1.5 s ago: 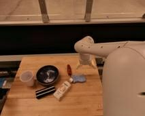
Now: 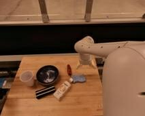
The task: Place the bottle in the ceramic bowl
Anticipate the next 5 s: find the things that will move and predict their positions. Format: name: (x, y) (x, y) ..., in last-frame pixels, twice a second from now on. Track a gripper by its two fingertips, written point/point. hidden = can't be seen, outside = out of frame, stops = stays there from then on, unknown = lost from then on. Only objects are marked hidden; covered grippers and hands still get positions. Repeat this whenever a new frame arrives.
white plastic bottle: (63, 90) (63, 90) (63, 90) (63, 90) (63, 90) (63, 90) (63, 90) (63, 90) (64, 92) (65, 93) (67, 86)
robot's right gripper: (78, 69)/(93, 68) (78, 69)/(93, 68) (75, 75)/(89, 73) (65, 83)/(81, 79) (62, 84)/(78, 80) (57, 86)/(73, 81) (58, 88)/(72, 83) (58, 90)/(73, 86) (60, 90)/(69, 88) (63, 89)/(65, 89) (66, 82)/(68, 81)

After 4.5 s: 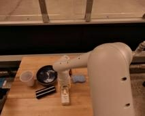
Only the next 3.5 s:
white plastic bottle: (65, 93) (67, 86) (66, 76) (61, 70) (55, 68) (47, 70) stops
robot's right gripper: (63, 89)/(65, 89) (66, 82)/(68, 81) (64, 72)/(66, 71) (60, 66)/(62, 65) (52, 65)/(54, 65) (44, 67)/(46, 66) (41, 69)/(46, 66) (38, 70)/(49, 64)

